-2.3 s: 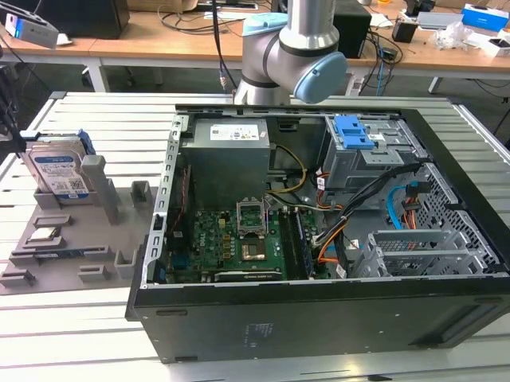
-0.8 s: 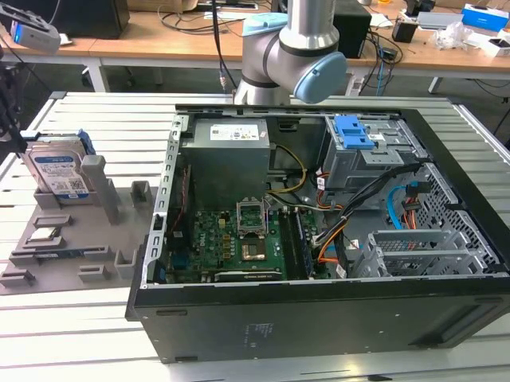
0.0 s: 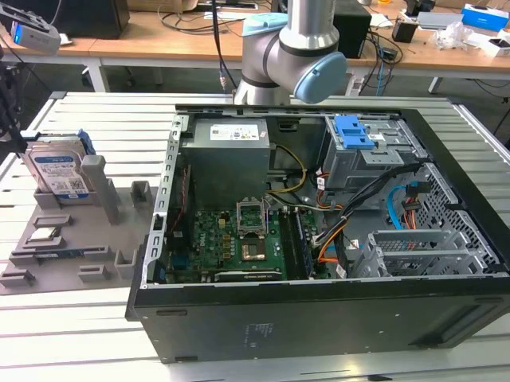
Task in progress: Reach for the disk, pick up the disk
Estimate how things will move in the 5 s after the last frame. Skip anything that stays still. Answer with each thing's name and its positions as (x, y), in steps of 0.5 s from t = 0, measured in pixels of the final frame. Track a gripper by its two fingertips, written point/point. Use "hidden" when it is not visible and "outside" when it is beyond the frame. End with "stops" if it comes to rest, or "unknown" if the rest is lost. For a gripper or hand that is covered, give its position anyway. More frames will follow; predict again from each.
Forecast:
black robot gripper: (19, 153)/(21, 138) (19, 152)/(22, 137) (19, 150)/(22, 135) (19, 149)/(23, 133) (18, 148)/(24, 131) (21, 145)/(26, 129) (23, 142)/(29, 126) (26, 143)/(31, 127) (29, 145)/(34, 129) (32, 150)/(37, 134) (35, 155)/(40, 139)

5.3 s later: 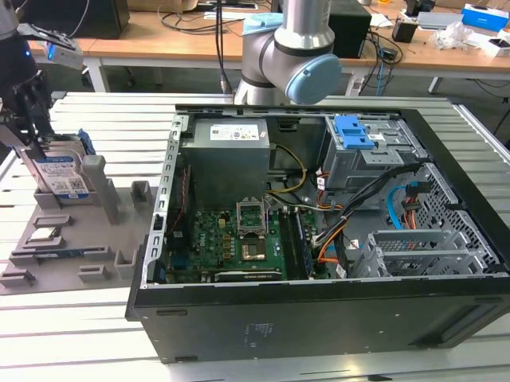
black robot gripper: (37, 158)/(42, 142) (38, 161)/(44, 145) (39, 164)/(45, 147) (41, 167)/(46, 150) (42, 166)/(46, 153) (43, 165)/(45, 154) (43, 165)/(45, 154) (43, 164)/(45, 154) (43, 163)/(45, 153) (40, 160)/(43, 149) (38, 156)/(41, 146)

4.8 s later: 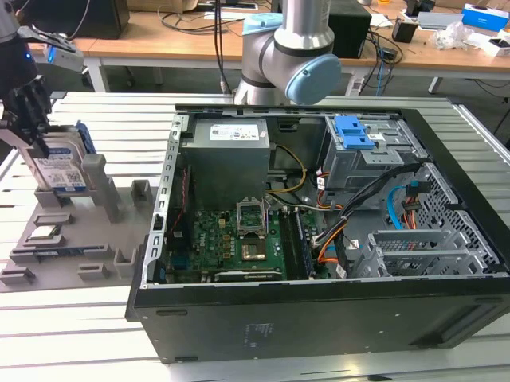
hard disk in blue caddy: (56, 158) (54, 156) (53, 153) (52, 151) (50, 148) (49, 145) (46, 139) (44, 134) (41, 128) (39, 122) (36, 116)
black robot gripper: (39, 158)/(41, 147) (37, 154)/(40, 144) (36, 151)/(38, 141) (34, 148)/(36, 138) (31, 144)/(34, 134) (29, 140)/(32, 130) (25, 133)/(28, 123) (22, 128)/(25, 118) (18, 122)/(22, 111) (15, 115)/(18, 104) (11, 107)/(15, 97)

